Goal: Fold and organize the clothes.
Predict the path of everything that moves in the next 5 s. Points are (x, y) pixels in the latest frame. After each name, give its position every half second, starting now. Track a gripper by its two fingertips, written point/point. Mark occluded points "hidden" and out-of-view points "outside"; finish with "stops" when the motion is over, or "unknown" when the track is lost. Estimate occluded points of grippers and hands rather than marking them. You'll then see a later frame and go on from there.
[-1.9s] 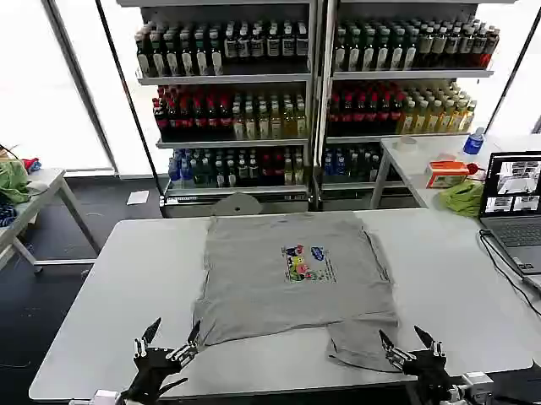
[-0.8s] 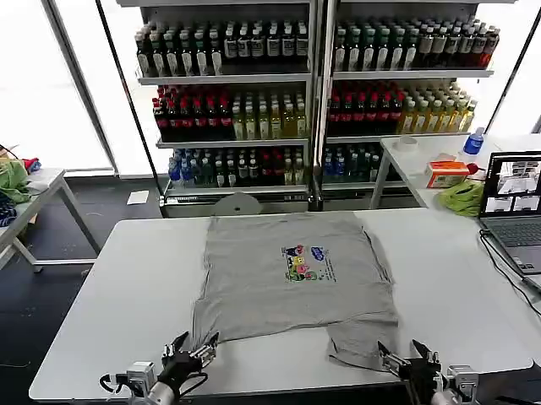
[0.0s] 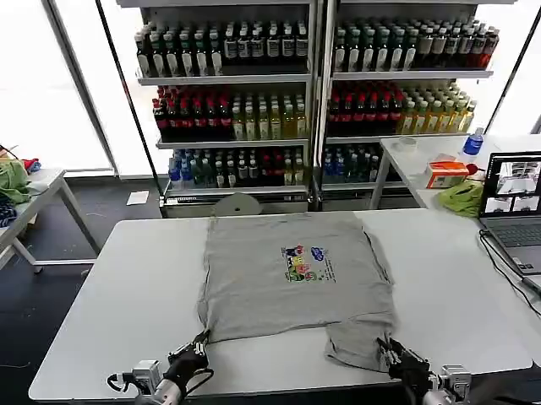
gray printed shirt: (298, 281) (296, 282) (291, 289) (286, 290) (282, 281) (282, 271) (283, 266) stops
robot's left gripper: (211, 332)/(211, 332) (205, 329)/(206, 329) (196, 328)/(197, 328) (184, 334)/(185, 334) (177, 313)/(178, 313) (191, 300)/(192, 300) (200, 292)/(200, 292) (188, 288)/(188, 288) (188, 277)/(201, 278) (179, 272)/(204, 274) (162, 274)/(189, 275)
robot's right gripper: (379, 340)/(379, 340) (372, 335)/(372, 335) (373, 345)/(373, 345) (363, 353)/(363, 353) (362, 309)/(362, 309) (367, 277)/(367, 277) (366, 265)/(366, 265) (365, 267)/(365, 267) (353, 266)/(353, 266) (338, 260)/(363, 259) (355, 260)/(382, 259)

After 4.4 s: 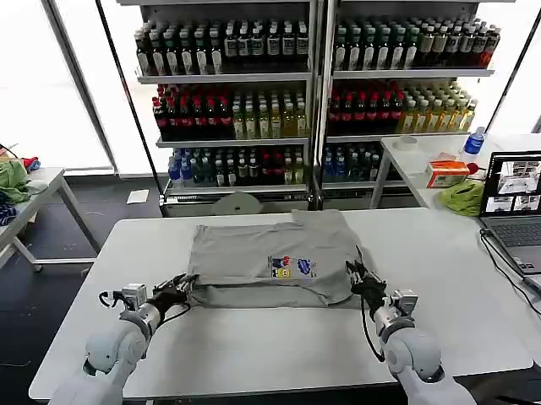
gray printed shirt: (283, 263) (283, 263) (283, 263) (283, 263) (283, 263) (283, 263) (284, 264) (281, 272) (275, 291) (269, 308) (263, 321)
robot's left gripper: (181, 272)/(206, 274) (165, 272)/(191, 273) (159, 290)/(186, 289) (172, 297)/(199, 297) (179, 293)/(206, 295) (198, 294)/(198, 294) (204, 295)/(205, 295) (199, 302)/(200, 302) (186, 325)/(187, 325) (163, 357)/(166, 357) (133, 358)/(167, 357)
robot's right gripper: (336, 261)/(361, 260) (351, 259)/(377, 258) (361, 274)/(389, 272) (358, 297)/(386, 297) (363, 298)/(367, 298) (362, 301)/(362, 301) (362, 300)/(362, 300) (362, 301)/(362, 301) (367, 328)/(367, 328) (355, 364)/(384, 357) (353, 352)/(383, 344)

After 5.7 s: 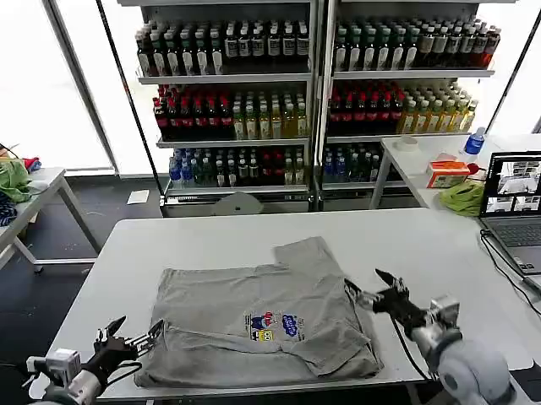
gray printed shirt: (263, 321) (263, 321) (263, 321) (263, 321) (263, 321) (263, 321) (263, 321) (262, 321) (261, 325) (261, 336) (263, 343)
robot's left gripper: (130, 319)/(162, 321) (141, 284)/(169, 287) (151, 271)/(176, 273) (159, 269)/(183, 271) (168, 269)/(186, 271) (178, 273)/(179, 273) (178, 271)/(179, 271) (174, 265)/(174, 265) (170, 266)/(170, 266) (164, 286)/(164, 286) (149, 322)/(180, 326)
robot's right gripper: (343, 276)/(369, 267) (326, 240)/(348, 234) (306, 242)/(327, 237) (310, 245)/(310, 245) (308, 247)/(308, 247) (306, 246)/(306, 246) (306, 245)/(306, 245) (310, 241)/(310, 241) (328, 252)/(328, 252) (346, 278)/(346, 278) (337, 313)/(364, 308)

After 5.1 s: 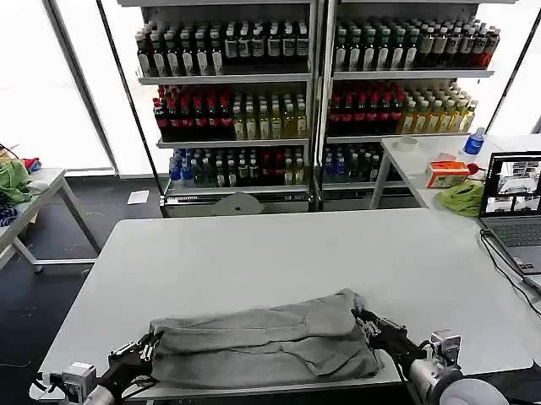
gray printed shirt: (264, 344) (264, 344) (264, 344) (265, 344) (265, 344) (257, 341) (182, 337) (133, 334) (162, 334) (179, 334) (180, 336)
robot's left gripper: (147, 327)/(179, 331) (126, 325)/(161, 327) (122, 332)/(155, 327) (158, 341)/(160, 340) (172, 344)/(172, 344) (165, 331)/(165, 331) (93, 314)/(94, 314) (20, 307)/(21, 307) (128, 288)/(128, 288) (195, 307)/(222, 304) (201, 299)/(228, 298)
robot's right gripper: (340, 313)/(366, 307) (356, 288)/(384, 280) (369, 281)/(398, 271) (367, 282)/(396, 271) (368, 278)/(396, 267) (366, 276)/(394, 266) (365, 272)/(393, 263) (365, 270)/(393, 261) (368, 273)/(396, 264) (371, 276)/(399, 268) (370, 276)/(398, 268)

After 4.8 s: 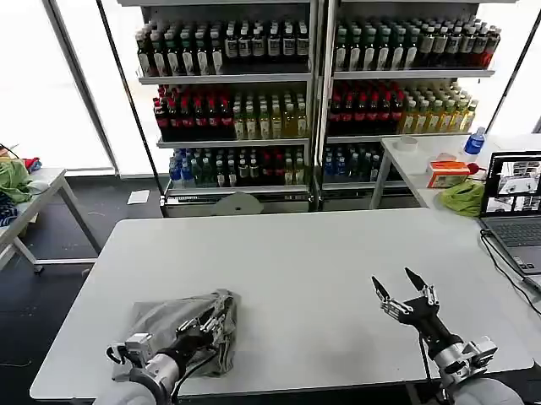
gray printed shirt: (180, 336) (180, 336) (180, 336) (181, 336) (181, 336) (161, 331) (108, 320) (100, 315) (156, 318) (213, 320) (224, 321)
robot's left gripper: (209, 308)/(235, 306) (165, 286)/(193, 284) (123, 311)/(154, 305) (137, 324)/(139, 323) (151, 323)/(151, 323) (141, 318)/(142, 318) (65, 301)/(65, 301) (79, 278)/(79, 278) (206, 295)/(233, 287) (255, 292)/(281, 285) (196, 267)/(223, 260)
robot's right gripper: (371, 277)/(399, 268) (369, 276)/(397, 268) (366, 273)/(394, 264) (368, 268)/(396, 260) (369, 268)/(396, 260) (368, 267)/(396, 259) (368, 266)/(395, 259) (368, 269)/(395, 262) (364, 281)/(391, 274) (344, 286)/(370, 280) (293, 292)/(316, 287)

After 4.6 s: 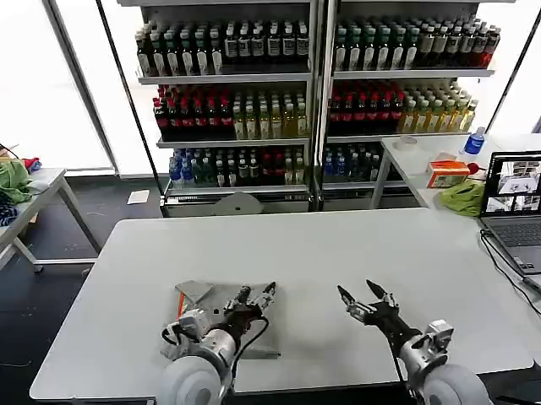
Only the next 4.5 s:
gray printed shirt: (224, 321) (224, 321) (225, 321) (231, 321) (248, 318) (279, 311) stops
robot's left gripper: (253, 288)/(279, 282) (176, 264)/(205, 258) (125, 267)/(157, 259) (109, 268)/(142, 259) (104, 269)/(136, 258) (109, 270)/(141, 259) (104, 270)/(136, 260) (104, 274)/(139, 268) (98, 291)/(137, 289) (89, 303)/(129, 305)
robot's right gripper: (338, 286)/(362, 281) (283, 296)/(307, 291) (269, 320)/(269, 320) (258, 323)/(258, 323) (285, 312)/(285, 312) (304, 305)/(328, 299) (328, 288)/(353, 281) (353, 267)/(380, 258) (365, 279)/(393, 269) (371, 280)/(400, 271)

